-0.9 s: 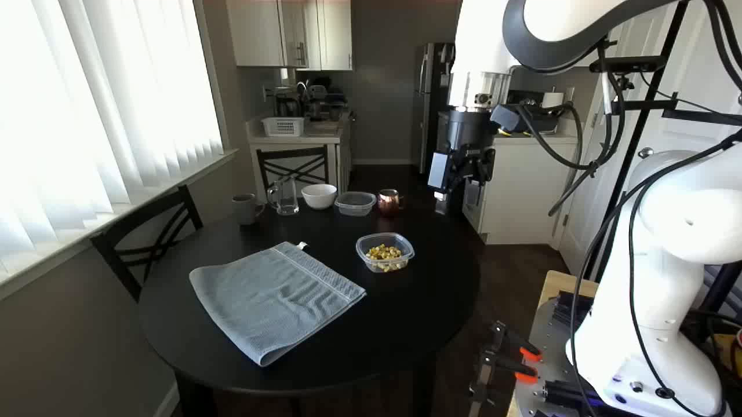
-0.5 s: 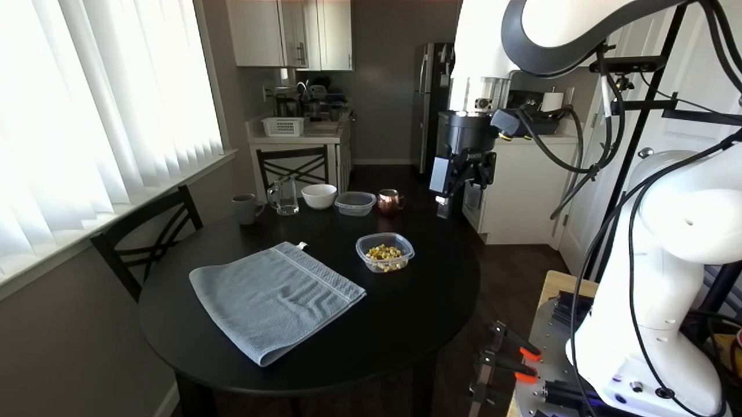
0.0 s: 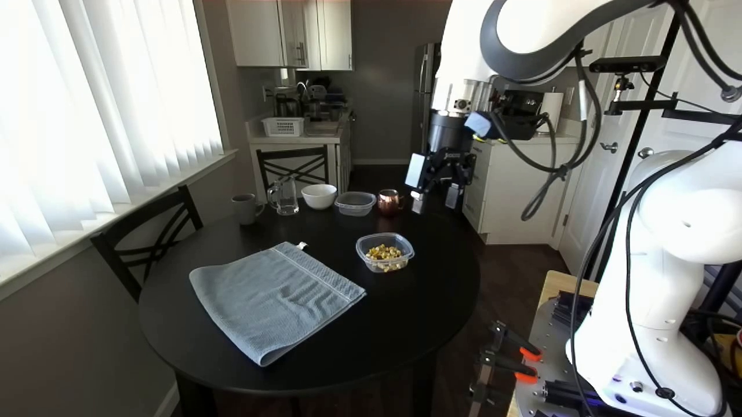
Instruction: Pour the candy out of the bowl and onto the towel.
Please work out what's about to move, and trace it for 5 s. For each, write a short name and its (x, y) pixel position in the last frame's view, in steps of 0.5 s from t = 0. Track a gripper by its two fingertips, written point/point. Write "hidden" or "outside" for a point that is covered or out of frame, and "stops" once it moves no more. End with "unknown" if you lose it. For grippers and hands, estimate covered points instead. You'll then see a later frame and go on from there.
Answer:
clear plastic bowl: (385, 251) (385, 251) (385, 251) (385, 251) (385, 251) (385, 251) (385, 251) (389, 251) (396, 251) (385, 255) (358, 254)
yellow wrapped candy: (385, 256) (385, 256) (385, 256) (385, 256) (385, 256) (385, 256) (385, 256) (389, 256) (396, 256) (384, 259) (358, 259)
gripper: (449, 207)/(418, 213) (386, 208)/(351, 202) (377, 231)/(346, 226) (378, 217)/(349, 219) (383, 241)/(355, 247) (383, 253)/(356, 259) (371, 247)/(347, 251) (383, 248)/(361, 252) (378, 254)/(369, 256) (363, 249)/(361, 249) (337, 240)/(334, 240)

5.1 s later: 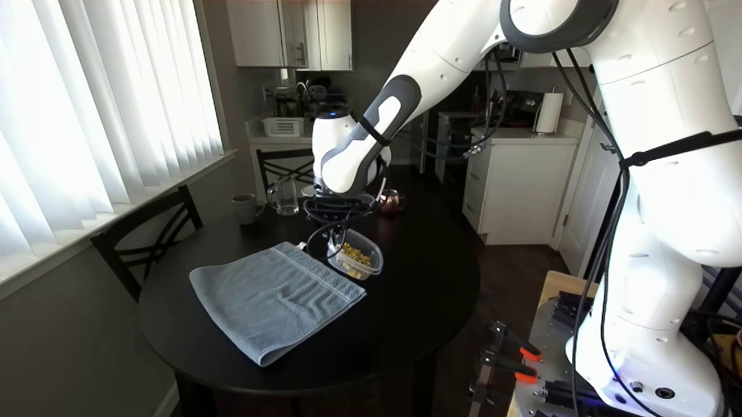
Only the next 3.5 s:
clear plastic bowl: (355, 254) (314, 268) (269, 270) (245, 262) (228, 265) (215, 216) (216, 203) (218, 212)
yellow wrapped candy: (355, 259) (314, 275) (269, 278) (245, 269) (232, 266) (229, 232) (263, 276) (257, 281)
gripper: (333, 243)/(331, 242) (290, 254)/(288, 254) (246, 247)/(244, 246) (231, 236)/(229, 234) (217, 238)/(215, 236) (204, 187)/(202, 185) (206, 175)/(204, 174) (211, 190)/(210, 188)

